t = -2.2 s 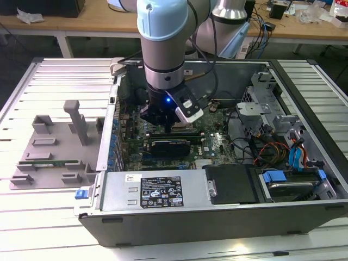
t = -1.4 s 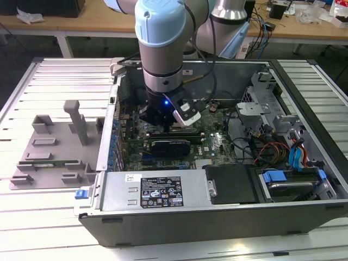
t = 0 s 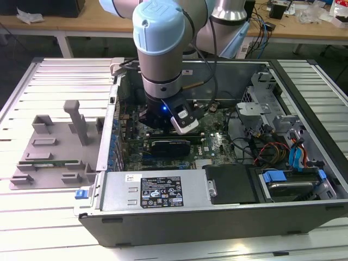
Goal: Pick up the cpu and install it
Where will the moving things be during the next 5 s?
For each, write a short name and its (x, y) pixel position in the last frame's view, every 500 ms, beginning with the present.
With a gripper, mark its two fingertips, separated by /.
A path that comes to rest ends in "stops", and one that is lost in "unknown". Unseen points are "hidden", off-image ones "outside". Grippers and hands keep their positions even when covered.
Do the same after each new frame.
gripper: (168, 134)/(167, 134) (166, 132)/(166, 132) (166, 132)/(166, 132) (166, 131)/(166, 131) (165, 131)/(165, 131) (163, 131)/(162, 131) (161, 131)/(161, 131) (161, 131)/(161, 131) (161, 129)/(161, 129) (164, 124)/(163, 124) (177, 123)/(177, 123)

